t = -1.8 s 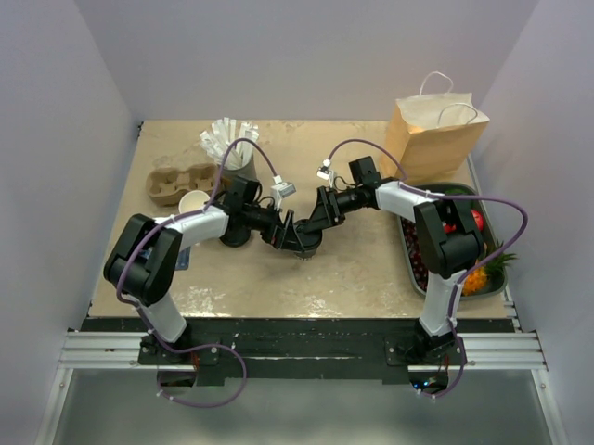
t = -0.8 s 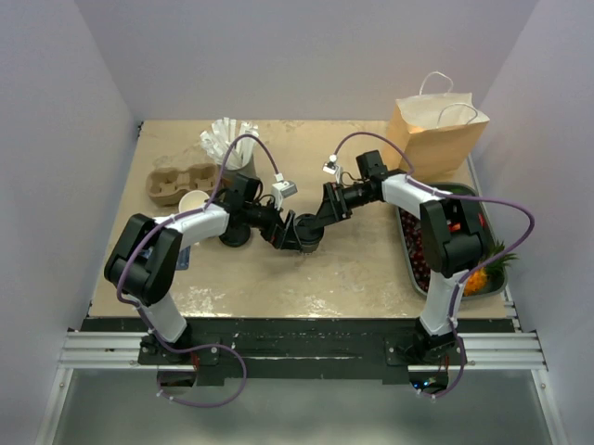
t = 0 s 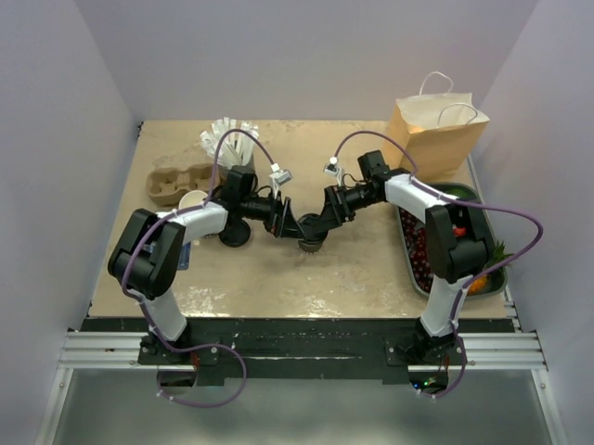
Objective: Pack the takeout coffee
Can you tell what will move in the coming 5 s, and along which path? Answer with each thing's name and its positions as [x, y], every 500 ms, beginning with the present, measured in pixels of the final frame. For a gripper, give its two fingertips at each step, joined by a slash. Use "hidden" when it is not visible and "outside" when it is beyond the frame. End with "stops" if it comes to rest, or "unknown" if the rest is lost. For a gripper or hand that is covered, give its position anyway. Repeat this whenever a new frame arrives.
black lidded coffee cup: [311, 233] [310, 234] [313, 234] [315, 232] [316, 227] [316, 224] [316, 224] [316, 224] [316, 224] [311, 220] [295, 199]
robot's left gripper: [298, 229]/[306, 237] [298, 231]/[306, 239] [301, 233]/[306, 241] [304, 232]/[308, 238] [300, 224]/[308, 228] [297, 218]/[306, 217] [297, 216]/[306, 217] [294, 191]/[305, 201] [256, 155]/[273, 177] [214, 147]/[238, 167] [193, 150]/[220, 167]
robot's right gripper: [313, 231]/[322, 227] [311, 237]/[320, 231] [312, 239]/[322, 234] [313, 237]/[323, 230] [318, 226]/[326, 221] [319, 218]/[328, 219] [320, 220]/[329, 222] [322, 206]/[331, 199] [331, 233]/[341, 207] [323, 242]/[333, 219] [298, 224]/[311, 205]

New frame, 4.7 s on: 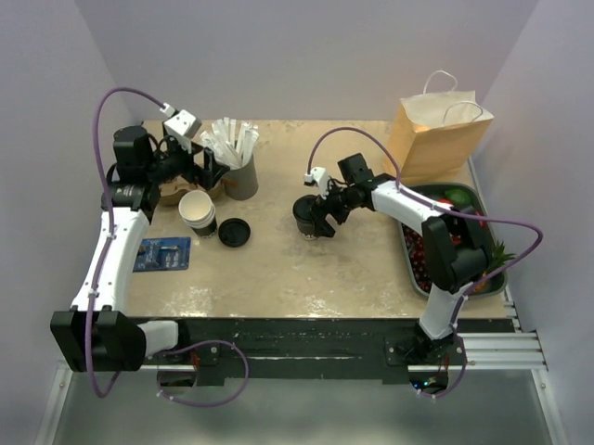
black lidded coffee cup: [307, 215] [289, 190] [272, 187] stops
cardboard cup carrier: [185, 183] [185, 183] [185, 183] [185, 183] [185, 183] [185, 183] [185, 183] [185, 182] [182, 175] [176, 163] [167, 154]
robot's left gripper: [203, 148]/[229, 167] [189, 151]/[216, 167] [166, 156]/[197, 168] [159, 157]/[184, 162] [168, 152]/[176, 170] [179, 165]/[181, 182] [186, 167]/[187, 181] [185, 171]/[187, 185] [185, 175]/[186, 183] [180, 165]/[183, 172] [167, 152]/[172, 159]
robot's right gripper: [315, 234]/[326, 212] [290, 222]/[303, 204] [280, 224]/[293, 205] [306, 222]/[319, 198] [319, 227]/[326, 200] [323, 227]/[331, 201] [323, 227]/[332, 201] [323, 227]/[332, 202] [323, 227]/[332, 202] [323, 229]/[332, 204] [325, 191]/[340, 167]

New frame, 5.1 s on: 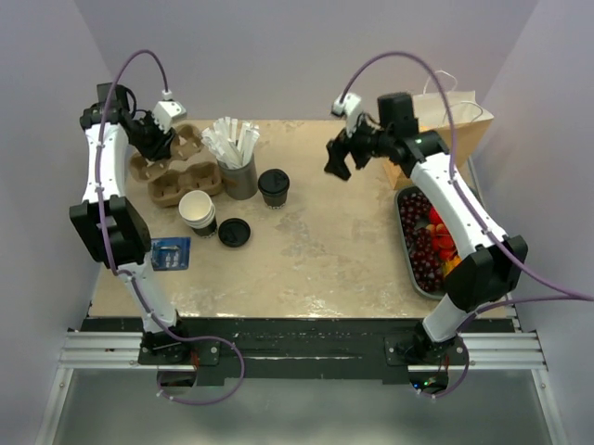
cardboard cup carrier: [166, 153] [153, 98] [177, 100] [186, 98] [203, 101] [215, 101] [226, 107] stops
brown paper bag: [437, 137] [437, 137] [437, 137] [436, 136] [405, 112] [352, 144] [364, 198] [325, 218] [292, 219] stops
robot's left gripper: [164, 148]/[170, 155] [144, 94]/[155, 102] [169, 96]/[179, 105] [178, 95]/[188, 104] [192, 99]/[201, 109] [199, 96]/[207, 108] [218, 106]/[226, 118] [216, 105]/[224, 117] stops
robot's right gripper: [326, 169]/[344, 145] [424, 62]/[460, 56] [447, 85]/[481, 78] [453, 84]/[454, 83] [427, 55]/[428, 55] [387, 73]/[388, 72] [355, 149]/[356, 148] [337, 169]/[340, 167] [321, 161]/[333, 142] [305, 170]/[308, 152] [296, 178]/[296, 163]

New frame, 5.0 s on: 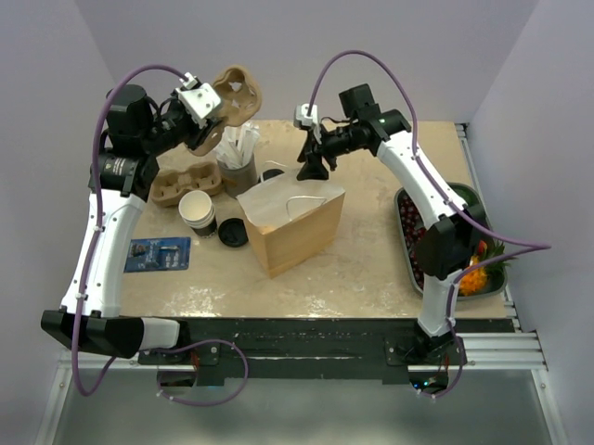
black lidded coffee cup: [274, 187] [274, 187] hidden [273, 150] [285, 147] [280, 148] [272, 150] hidden hidden hidden [270, 152]
cardboard cup carrier: [226, 110] [233, 114] [253, 137] [280, 168] [273, 182] [293, 185] [303, 174] [288, 159] [283, 156] [298, 163] [313, 189]
brown paper bag: [292, 219] [293, 222] [305, 198] [309, 225] [319, 231] [319, 236] [311, 228] stops
robot's left gripper: [213, 106]/[221, 117] [221, 110]/[229, 121] [234, 131]/[241, 144] [269, 165]/[273, 179] [264, 177]/[268, 192] [284, 176]/[286, 191] [295, 171]/[299, 187] [275, 153]/[282, 168] [273, 153]/[279, 168] [292, 154]/[298, 169] [304, 186]/[307, 201]
robot's right gripper: [297, 178]/[297, 162] [297, 176]/[297, 175] [328, 169]/[329, 168] [329, 199]/[330, 199] [339, 204]/[339, 204] [338, 206]/[338, 205] [333, 196]/[334, 195] [316, 204]/[322, 191] [318, 178]/[320, 174] [317, 180]/[317, 180] [318, 185]/[318, 184]

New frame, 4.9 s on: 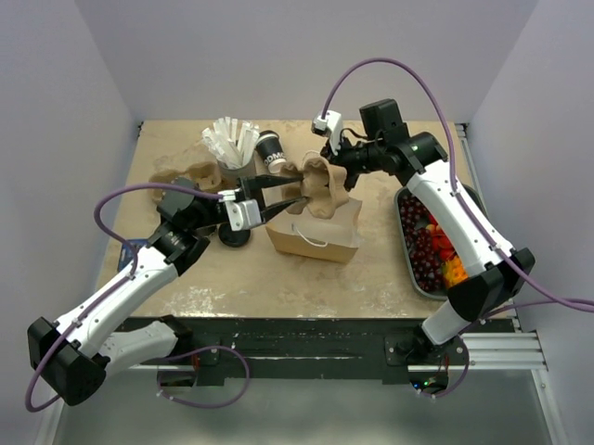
cardboard cup carrier: [313, 185] [311, 204] [316, 217] [325, 227] [326, 231] [322, 229] [318, 227] [316, 225] [318, 228] stops
brown paper bag: [314, 226] [318, 227] [323, 228] [324, 229] [323, 230] [324, 229] [326, 228] [324, 227] [324, 228] stops
robot's left gripper: [303, 180]/[307, 195] [306, 201]/[307, 215] [312, 207]/[312, 220] [319, 222]/[317, 235] [317, 221]/[315, 233] [309, 219]/[307, 231] [315, 216]/[312, 228] [310, 213]/[309, 225] [313, 211]/[312, 223] stops
robot's right gripper: [318, 184]/[318, 184] [320, 189]/[320, 188] [323, 194]/[324, 193] [323, 199]/[324, 199] [324, 204]/[324, 203] [325, 206]/[325, 205] [327, 202]/[328, 202] [325, 203]/[326, 202] [326, 201]/[327, 200] stops

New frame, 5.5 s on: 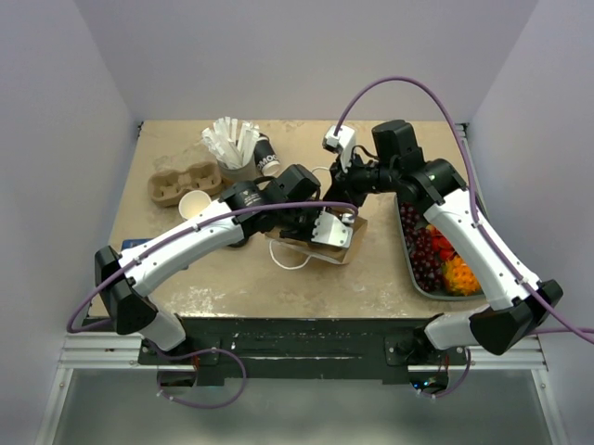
cardboard cup carrier: [317, 233] [323, 235] [325, 232] [329, 234] [329, 243] [335, 248] [343, 248] [345, 249] [346, 250] [349, 248] [351, 248]
brown paper bag: [317, 233] [328, 234] [331, 229] [339, 236] [337, 246] [338, 248] [345, 247] [346, 245] [346, 245] [350, 242] [353, 240]
robot's left gripper: [309, 220]/[307, 232] [319, 225]/[316, 236] [316, 219]/[314, 230] [320, 218]/[318, 230] [314, 230]/[312, 241] [327, 236]/[324, 247] [342, 242]/[339, 252] [348, 241]/[345, 251] [348, 239]/[344, 249] [353, 239]/[349, 248] [355, 235]/[345, 256]
robot's right gripper: [325, 197]/[325, 197] [320, 205]/[320, 205] [317, 207]/[317, 207] [314, 210]/[314, 209] [306, 218]/[306, 218] [314, 222]/[314, 221] [327, 206]/[328, 202] [324, 199]/[324, 198] [324, 192]/[324, 192] [330, 187]/[330, 187] [325, 184]/[325, 183]

